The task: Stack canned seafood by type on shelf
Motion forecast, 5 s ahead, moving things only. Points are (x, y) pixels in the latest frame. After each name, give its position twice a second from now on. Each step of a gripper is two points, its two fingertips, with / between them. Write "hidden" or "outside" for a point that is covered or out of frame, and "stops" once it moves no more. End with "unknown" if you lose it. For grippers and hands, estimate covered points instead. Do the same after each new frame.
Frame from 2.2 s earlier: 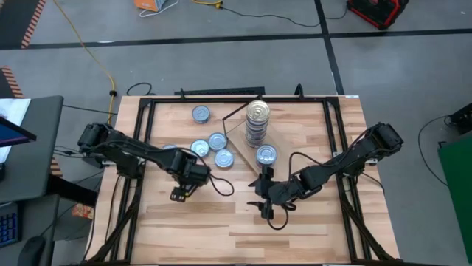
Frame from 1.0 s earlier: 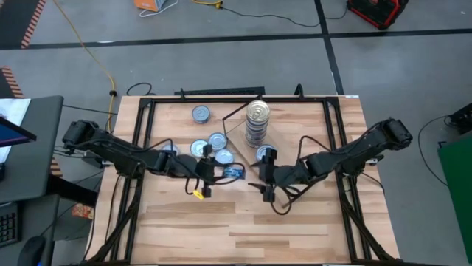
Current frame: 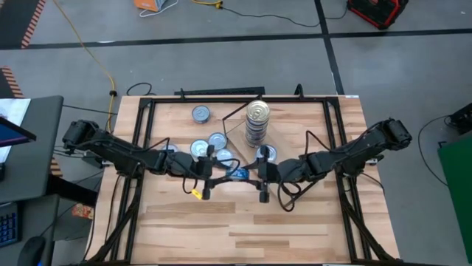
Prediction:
blue-labeled seafood can: (237, 174) (248, 166) (258, 158) (265, 153) stops
robot's left gripper: (233, 170)/(233, 179) (226, 160)/(227, 178) (217, 169)/(218, 185) (214, 169)/(215, 185) (213, 171)/(214, 187) (214, 173)/(215, 189) (208, 174)/(208, 191) (200, 170)/(202, 185) (196, 168)/(197, 182) stops
robot's right gripper: (239, 178)/(240, 167) (250, 171)/(251, 162) (265, 155)/(267, 149) (264, 151)/(266, 146) (268, 152)/(270, 148) (269, 151)/(274, 146) (280, 146)/(285, 140) (271, 163)/(274, 150) (253, 189)/(255, 173) (245, 206)/(246, 190) (232, 208)/(233, 193)

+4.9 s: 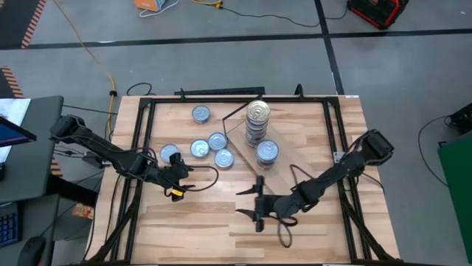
green-labeled seafood can: (224, 159) (224, 159) (224, 159) (224, 159) (224, 159) (223, 163) (222, 174) (225, 186) (226, 188) (224, 186) (221, 184)
robot's left gripper: (194, 170)/(195, 185) (194, 171)/(194, 185) (197, 174)/(195, 188) (210, 169)/(207, 181) (220, 164)/(216, 173) (219, 165)/(218, 168) (208, 173)/(208, 173) (203, 185)/(203, 185) (218, 186)/(217, 194) (209, 189)/(208, 193) (200, 194)/(199, 197)

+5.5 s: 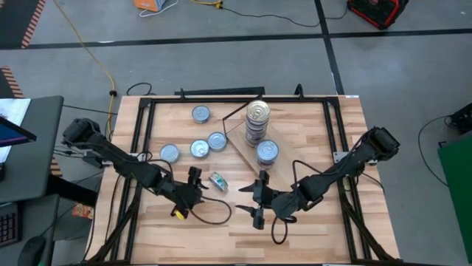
green-labeled seafood can: (218, 181) (218, 183) (217, 185) (217, 188) (217, 190) (219, 190) (218, 190) (215, 189) stops
robot's left gripper: (208, 189)/(205, 199) (219, 177)/(213, 191) (220, 177)/(213, 190) (215, 181)/(207, 193) (212, 186)/(206, 198) (216, 182)/(212, 196) (222, 183)/(218, 198) (218, 178)/(214, 192) (207, 175)/(204, 190) (200, 174)/(198, 190) (200, 175)/(198, 191)
robot's right gripper: (237, 206)/(239, 190) (244, 215)/(246, 199) (247, 218)/(249, 202) (247, 216)/(249, 200) (243, 210)/(246, 195) (240, 206)/(243, 192) (231, 201)/(234, 182) (228, 197)/(231, 178) (218, 199)/(220, 180) (213, 199)/(214, 184) (215, 191)/(215, 183)

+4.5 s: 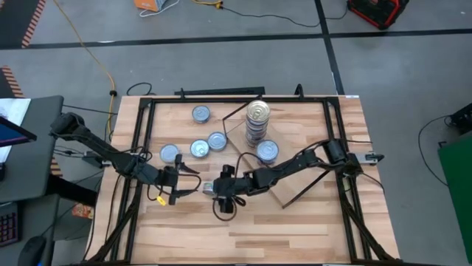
green-labeled seafood can: (212, 189) (215, 186) (228, 185) (242, 183) (253, 182) (261, 181) (268, 180) (276, 179) (284, 173) (288, 167) (289, 169)
robot's left gripper: (200, 174)/(198, 190) (200, 175)/(198, 191) (200, 166)/(201, 181) (206, 171)/(206, 186) (207, 173)/(207, 187) (206, 165)/(207, 180) (207, 160)/(208, 176) (214, 171)/(216, 186) stops
robot's right gripper: (213, 199)/(214, 184) (215, 191)/(215, 183) (225, 186)/(225, 178) (241, 187)/(241, 180) (259, 191)/(259, 184) (269, 186)/(268, 178) (270, 185)/(269, 177) (275, 184)/(275, 176) (282, 175)/(282, 168) (286, 168)/(287, 162) (286, 170)/(286, 166)

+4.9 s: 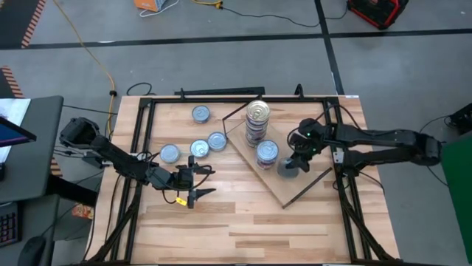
teal-labeled seafood can: (200, 149) (200, 149) (200, 149) (200, 149) (200, 149) (200, 149) (200, 149) (199, 150) (201, 156) (215, 173) (215, 177)
robot's left gripper: (216, 173)/(216, 189) (217, 173)/(217, 189) (219, 167)/(221, 183) (218, 162)/(221, 177) (204, 161)/(208, 174) (193, 153)/(198, 166) (196, 148)/(196, 161) (195, 153)/(195, 158) (195, 164)/(195, 164) (196, 184)/(196, 184) (209, 183)/(209, 183)
robot's right gripper: (285, 168)/(286, 163) (287, 171)/(288, 166) (286, 169)/(290, 162) (288, 162)/(294, 153) (289, 162)/(292, 150) (280, 186)/(275, 170) (261, 180)/(262, 160) (247, 185)/(249, 164) stops

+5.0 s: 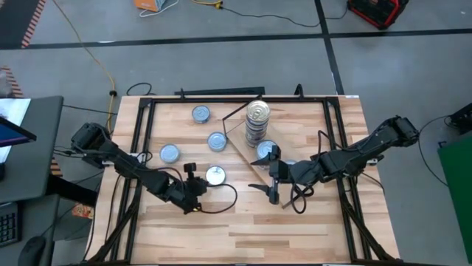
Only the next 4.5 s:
teal-labeled seafood can: (215, 177) (215, 177) (215, 177) (213, 178) (210, 179) (207, 180) (204, 181) (203, 181) (203, 180) (203, 185)
robot's left gripper: (209, 183)/(209, 183) (208, 176)/(210, 185) (208, 169)/(210, 175) (205, 173)/(206, 179) (200, 175)/(202, 182) (195, 176)/(197, 182) (194, 177)/(196, 183) (197, 185)/(195, 190) (199, 184)/(198, 187) (196, 191)/(196, 191)

